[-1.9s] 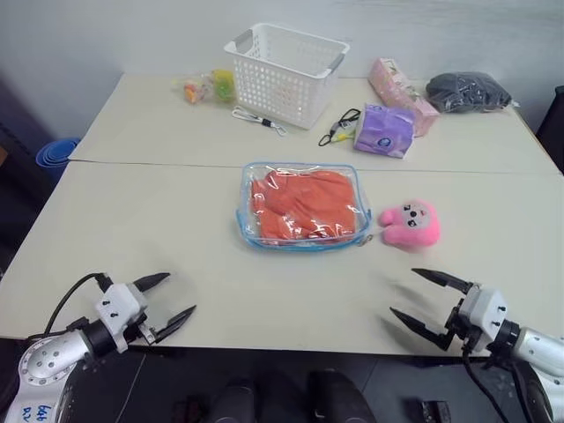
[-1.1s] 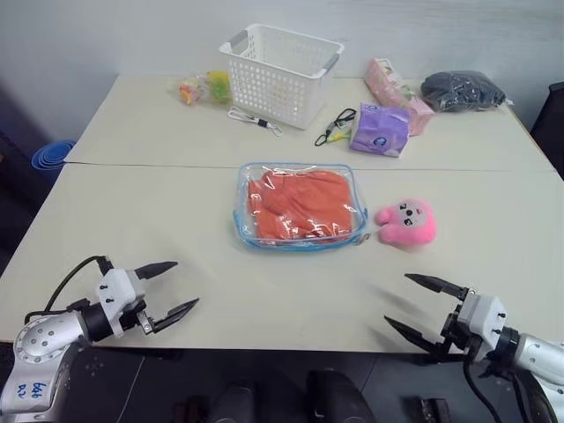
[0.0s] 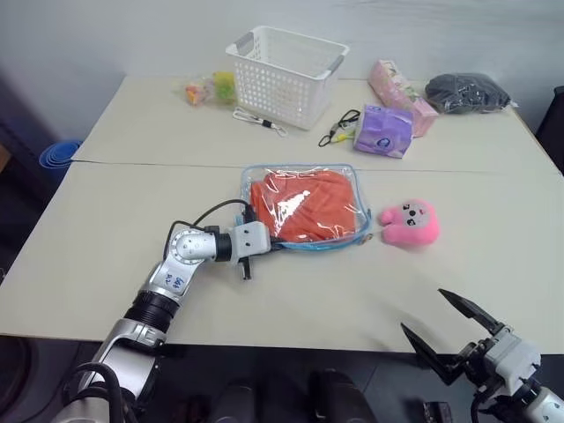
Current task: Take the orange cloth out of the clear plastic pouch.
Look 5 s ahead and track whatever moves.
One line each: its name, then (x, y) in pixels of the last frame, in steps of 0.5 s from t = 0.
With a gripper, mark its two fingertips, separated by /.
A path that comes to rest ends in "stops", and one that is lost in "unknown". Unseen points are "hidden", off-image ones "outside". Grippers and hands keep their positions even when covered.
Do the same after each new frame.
clear plastic pouch with blue trim: (305, 207) (317, 216) (330, 225) (339, 231) (339, 230) (333, 237) (332, 239) (331, 239) (330, 238) (326, 232) (327, 228)
orange cloth: (304, 206) (315, 215) (327, 224) (336, 231) (337, 229) (331, 235) (332, 238) (332, 238) (330, 237) (326, 230) (327, 226)
pink plush keychain: (411, 223) (420, 222) (430, 221) (439, 219) (441, 223) (388, 277) (360, 308) (366, 323) (369, 324) (370, 311) (371, 302)
left gripper: (285, 241)/(285, 245) (289, 241)/(290, 260) (292, 241)/(294, 276) (292, 241)/(298, 288) (296, 238)/(302, 286) (295, 241)/(301, 288) (292, 241)/(297, 287) (267, 253)/(267, 299) (269, 257)/(266, 306) (304, 266)/(300, 315) (351, 274)/(346, 317)
right gripper: (438, 289)/(400, 323) (437, 263)/(409, 291) (437, 237)/(418, 260) (438, 215)/(426, 232) (443, 222)/(438, 234) (402, 273)/(397, 291) (371, 291)/(367, 338) (414, 301)/(404, 356) (396, 270)/(395, 310) (383, 258)/(386, 273) (384, 263)/(386, 267)

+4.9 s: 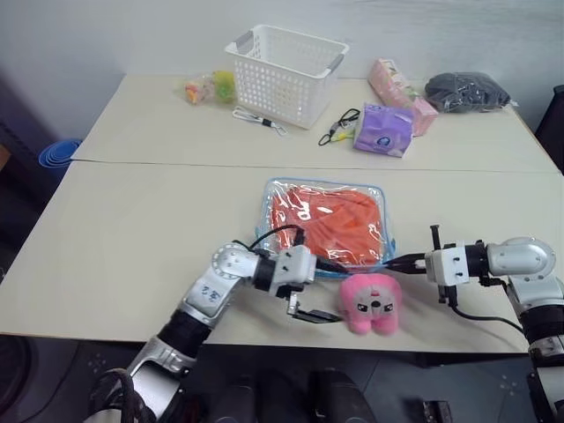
clear plastic pouch with blue trim: (327, 228) (329, 229) (337, 223) (341, 224) (343, 228) stops
orange cloth: (326, 226) (329, 226) (337, 222) (342, 224) (344, 227) stops
pink plush keychain: (371, 302) (371, 302) (316, 280) (232, 247) (220, 247) (224, 248) stops
left gripper: (350, 272)/(344, 319) (358, 282)/(354, 309) (304, 274)/(302, 286) (222, 247)/(221, 254) (192, 226)/(198, 254) (230, 231)/(235, 254) (282, 241)/(283, 253) (306, 242)/(303, 254) (300, 228)/(295, 265) (304, 238)/(298, 254) (299, 240)/(293, 253)
right gripper: (383, 263)/(385, 267) (387, 263)/(388, 268) (392, 262)/(393, 266) (399, 263)/(400, 268) (412, 262)/(409, 287) (416, 272)/(404, 306) (418, 286)/(397, 325) (417, 293)/(390, 335) (426, 284)/(394, 325) (428, 288)/(396, 329) (422, 293)/(392, 334)

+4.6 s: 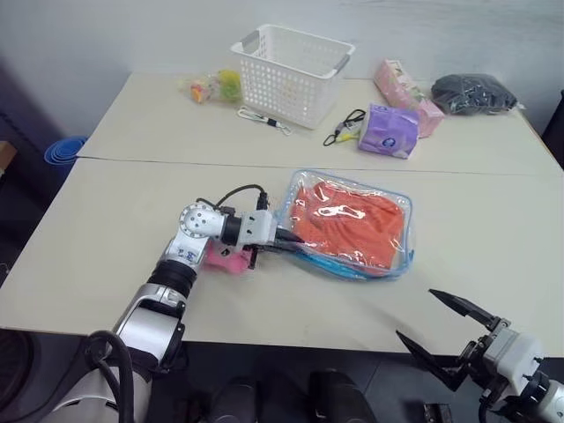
clear plastic pouch with blue trim: (347, 225) (347, 227) (346, 230) (345, 231) (348, 229) (347, 229) (344, 227) (340, 225) (341, 224) (358, 220) (343, 217)
orange cloth: (346, 225) (346, 227) (345, 230) (345, 231) (346, 230) (346, 230) (343, 227) (338, 223) (337, 221) (352, 275) (405, 264)
left gripper: (305, 241)/(299, 251) (298, 240)/(292, 253) (290, 239)/(286, 256) (286, 241)/(283, 253) (289, 239)/(288, 243) (291, 238)/(290, 242) (292, 239)/(291, 244) (293, 241)/(292, 245) (297, 240)/(296, 244) (291, 227)/(290, 232) (282, 230)/(281, 234)
right gripper: (428, 290)/(396, 330) (421, 294)/(391, 335) (414, 297)/(386, 341) (408, 300)/(382, 344) (403, 300)/(378, 343) (367, 258)/(339, 287) (349, 238)/(326, 263) (334, 223)/(319, 244) (331, 219)/(328, 226) (381, 278)/(375, 296) (429, 271)/(425, 291)

